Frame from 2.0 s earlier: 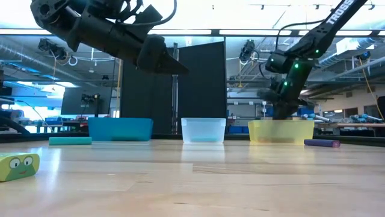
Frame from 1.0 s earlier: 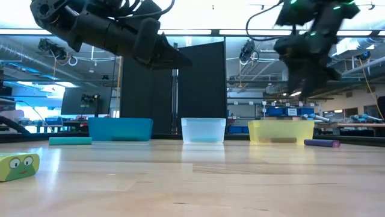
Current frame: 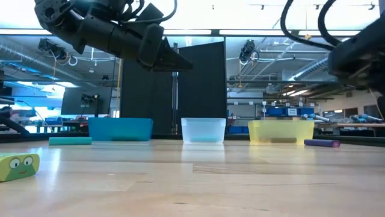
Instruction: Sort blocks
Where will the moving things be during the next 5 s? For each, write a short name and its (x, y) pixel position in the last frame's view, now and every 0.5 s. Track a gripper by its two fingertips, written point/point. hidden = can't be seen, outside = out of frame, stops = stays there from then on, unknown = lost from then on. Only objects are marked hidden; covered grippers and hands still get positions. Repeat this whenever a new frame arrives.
teal cylinder block: hidden hidden (355, 128) (291, 114) (218, 108) (206, 125) (205, 132) (205, 139) stops
robot's left gripper: (187, 69)/(191, 67) (187, 69)/(191, 67) (182, 78)/(185, 77) (181, 64)/(182, 61) (179, 66)/(179, 65) (176, 72)/(176, 71) (174, 76)/(173, 75) (171, 70)/(170, 70) (135, 54)/(135, 54) (49, 68)/(44, 65) (7, 103)/outside
robot's right gripper: outside outside outside (269, 107)/(274, 109) (206, 105)/(209, 105) (202, 127)/(204, 127) (201, 129)/(203, 128) (201, 113)/(203, 112) (187, 89)/(187, 89) (211, 87)/(212, 88) (220, 76)/(220, 76)

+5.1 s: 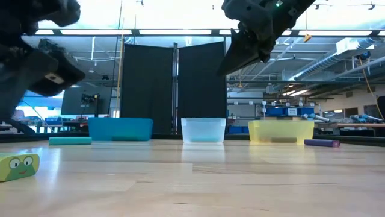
green frog block: (16, 167) (16, 167) (23, 164) (106, 114) (133, 99) (132, 109) (129, 122) (126, 135) stops
purple cylinder block: (322, 143) (322, 143) (322, 143) (322, 143) (322, 143) (322, 143) (322, 143) (322, 143) (318, 142) (309, 136) (280, 113)
robot's left gripper: (6, 115)/outside (14, 170)/outside (11, 172)/outside (115, 109)/(108, 111) (134, 92)/(136, 93) (129, 121)/(132, 121) (131, 126)/(137, 127) (159, 101)/(163, 98) (163, 87)/(165, 82) (165, 85)/(167, 81) (167, 79)/(168, 74)
robot's right gripper: (220, 75)/(220, 75) (220, 66)/(220, 66) (221, 64)/(221, 64) (223, 67)/(223, 67) (226, 73)/(226, 73) (222, 88)/(223, 88) (248, 101)/(248, 101) (311, 132)/(315, 130) (318, 147)/(324, 145) (317, 146)/(320, 145) (271, 105)/(275, 105)

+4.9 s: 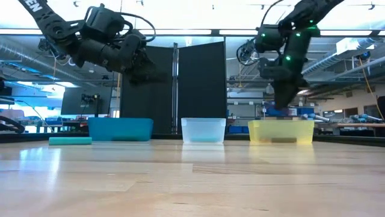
teal cylinder block: (70, 141) (70, 141) (70, 141) (70, 141) (70, 141) (70, 141) (70, 141) (70, 141) (70, 141) (92, 130) (151, 108)
purple cylinder block: (280, 110) (281, 124) (282, 136) (283, 139) stops
robot's left gripper: (167, 80)/(168, 75) (167, 79)/(168, 74) (167, 78)/(168, 73) (169, 76)/(169, 70) (162, 79)/(161, 78) (124, 88)/(123, 88) (74, 118)/(72, 119) (74, 131)/(75, 132) (74, 141)/(74, 143) (79, 142)/(79, 142) (152, 100)/(152, 100)
robot's right gripper: (278, 111)/(282, 111) (272, 118)/(276, 118) (280, 133)/(284, 132) (279, 131)/(287, 130) (269, 101)/(270, 101) (238, 88)/(238, 88) (235, 80)/(235, 80) (235, 80)/(235, 81) (235, 80)/(235, 81) (239, 84)/(239, 84) (243, 82)/(243, 82)

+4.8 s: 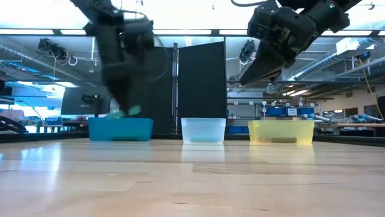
teal cylinder block: (123, 113) (191, 99) (196, 114) (201, 129) (202, 134) stops
robot's left gripper: (123, 116)/(123, 116) (191, 99)/(192, 99) (201, 125)/(201, 126) (200, 127)/(200, 128) (213, 105)/(214, 105) (211, 56)/(211, 54) (200, 39)/(201, 37) (200, 41)/(200, 39) (199, 44)/(200, 43) (199, 41)/(200, 40) (204, 24)/(204, 24)
robot's right gripper: (242, 82)/(241, 82) (249, 87)/(248, 88) (257, 92)/(256, 92) (256, 92)/(256, 93) (266, 81)/(266, 82) (323, 89)/(322, 90) outside outside outside outside (282, 93)/(282, 93)

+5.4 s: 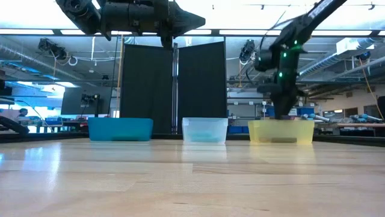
purple cylinder block: (280, 119) (287, 135) (286, 139) stops
robot's left gripper: (204, 21)/(204, 21) (204, 21)/(204, 21) (204, 24)/(204, 24) (197, 28)/(197, 28) (176, 36)/(176, 35) (157, 44)/(157, 44) (143, 49)/(143, 48) (129, 56)/(129, 56) (110, 55)/(109, 55) (104, 62)/(103, 62) (104, 62)/(104, 62)
robot's right gripper: (278, 117)/(282, 117) (285, 129)/(291, 129) (288, 126)/(297, 126) (262, 102)/(262, 102) (256, 79)/(256, 79) (262, 68)/(262, 68) (280, 71)/(280, 71) (288, 69)/(288, 69) (296, 67)/(296, 67) (297, 63)/(297, 63) (294, 67)/(294, 68)

